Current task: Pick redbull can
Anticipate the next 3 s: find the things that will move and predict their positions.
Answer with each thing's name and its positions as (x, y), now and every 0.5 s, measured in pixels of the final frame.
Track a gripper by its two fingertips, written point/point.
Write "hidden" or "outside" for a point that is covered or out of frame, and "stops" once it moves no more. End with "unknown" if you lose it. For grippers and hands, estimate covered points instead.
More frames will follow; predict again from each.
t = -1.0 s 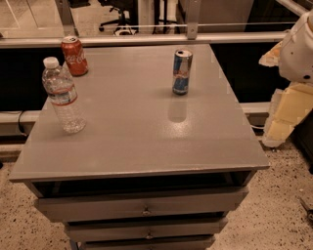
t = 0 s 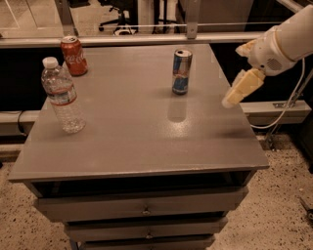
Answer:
robot gripper: (226, 104)/(238, 50) (212, 96)/(226, 49) (192, 88)/(207, 51) (181, 86)/(194, 55) (179, 88)/(189, 61) (174, 83)/(183, 63) (173, 73)/(178, 61)

